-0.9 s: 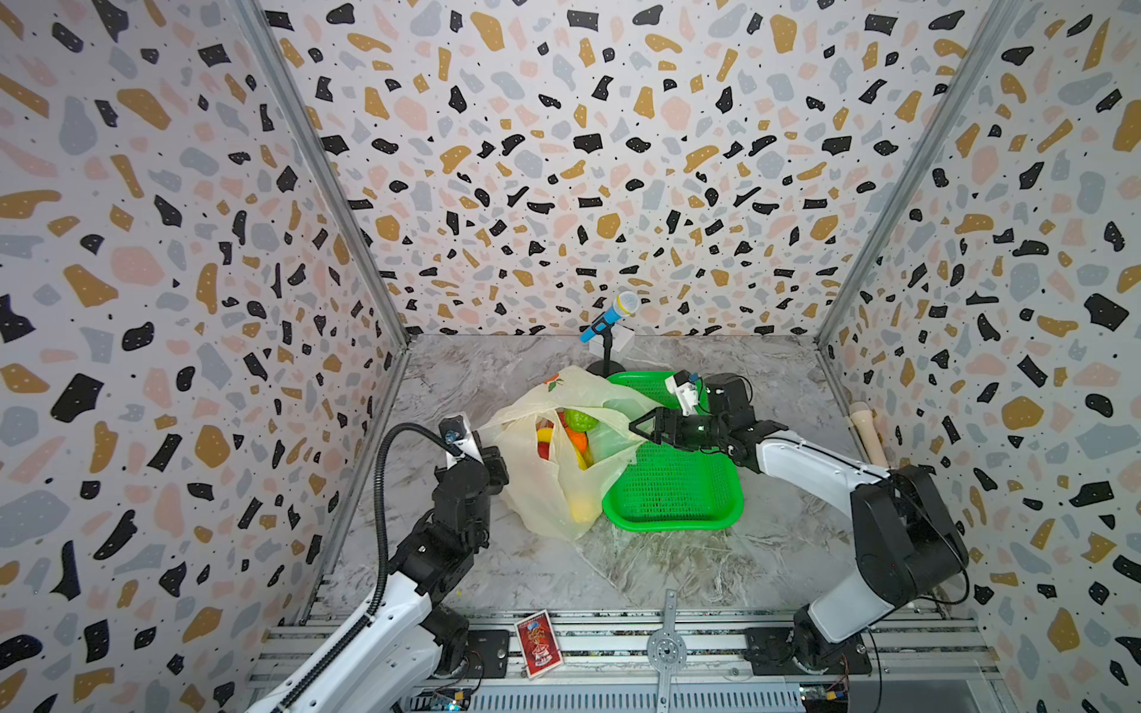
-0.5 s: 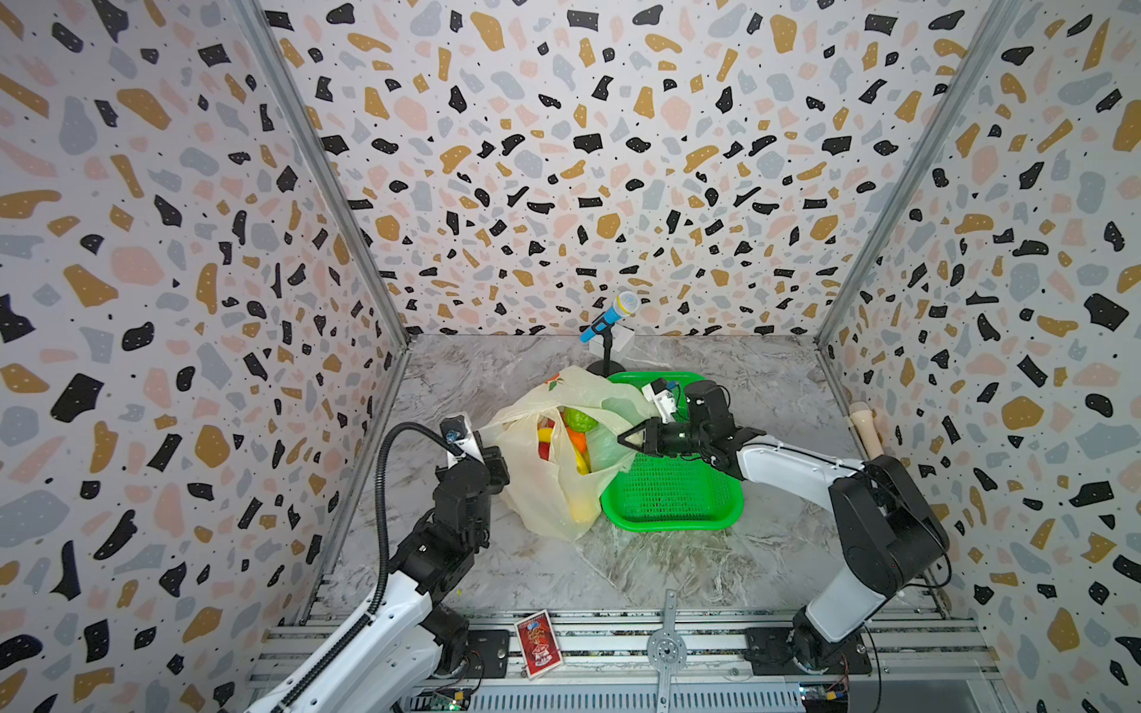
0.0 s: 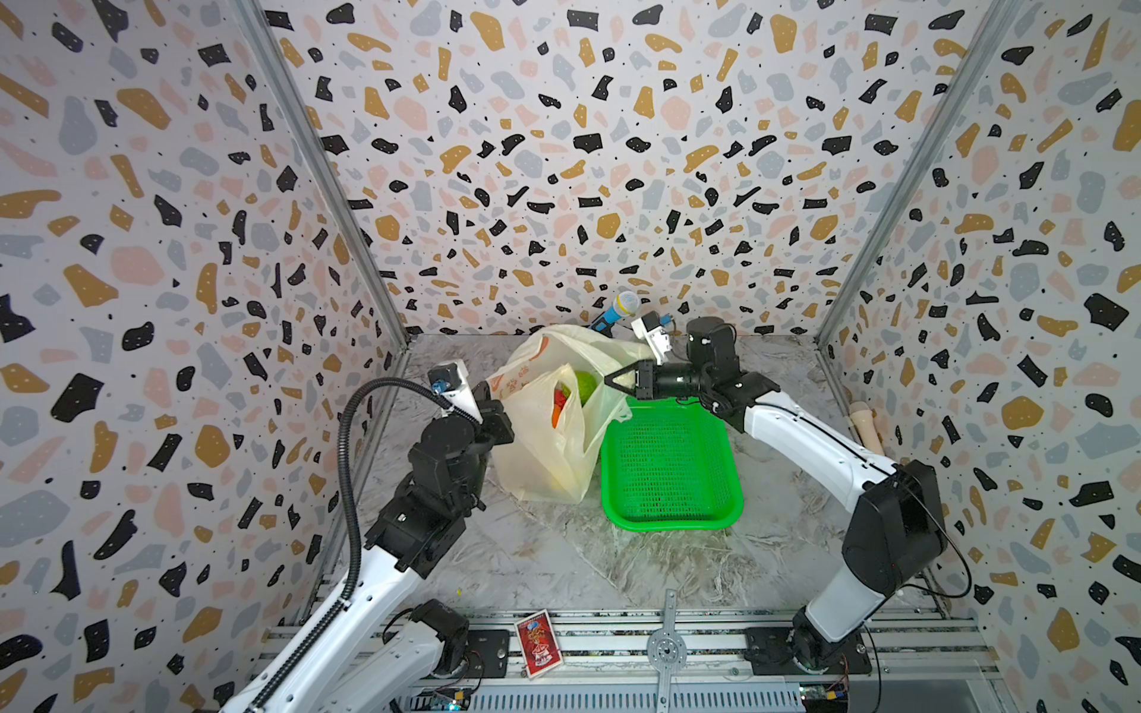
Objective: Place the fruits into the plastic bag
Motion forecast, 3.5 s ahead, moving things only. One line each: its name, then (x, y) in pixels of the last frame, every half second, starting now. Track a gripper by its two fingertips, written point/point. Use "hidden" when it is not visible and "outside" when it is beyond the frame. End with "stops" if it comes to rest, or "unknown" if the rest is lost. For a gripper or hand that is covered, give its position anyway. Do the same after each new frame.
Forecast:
cream plastic bag with fruits: (558, 412) (569, 417) (574, 422) (572, 414) (573, 414) (583, 428) stops
robot's left gripper: (486, 384)/(486, 384) (507, 391)/(507, 391) (483, 391)/(524, 385) (389, 410)/(442, 378) (385, 474)/(426, 444) (393, 467)/(433, 441) (408, 458)/(453, 440) (409, 455)/(455, 437)
robot's right gripper: (606, 379)/(606, 379) (604, 393)/(605, 393) (621, 397)/(646, 400) (718, 367)/(752, 374) (747, 435)/(793, 443) (758, 436)/(805, 440) (748, 438)/(794, 439) (748, 438)/(794, 439)

